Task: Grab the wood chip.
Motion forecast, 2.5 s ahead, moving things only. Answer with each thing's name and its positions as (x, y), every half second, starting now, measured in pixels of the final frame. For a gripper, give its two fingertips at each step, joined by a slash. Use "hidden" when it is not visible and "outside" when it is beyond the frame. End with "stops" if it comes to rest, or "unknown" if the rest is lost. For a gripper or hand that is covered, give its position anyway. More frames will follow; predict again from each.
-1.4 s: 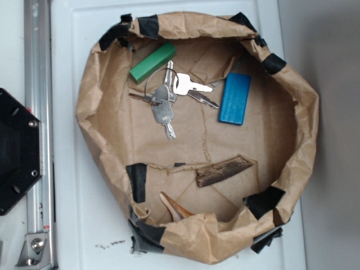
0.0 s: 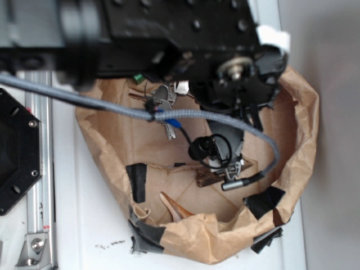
brown wood chip: (224, 172) hidden hidden hidden hidden (187, 116)
black robot gripper: (226, 161)/(215, 98) (223, 182)/(212, 127) (233, 194)/(224, 149) (238, 182)/(232, 159) (229, 178)/(224, 159) (200, 134)/(195, 113)

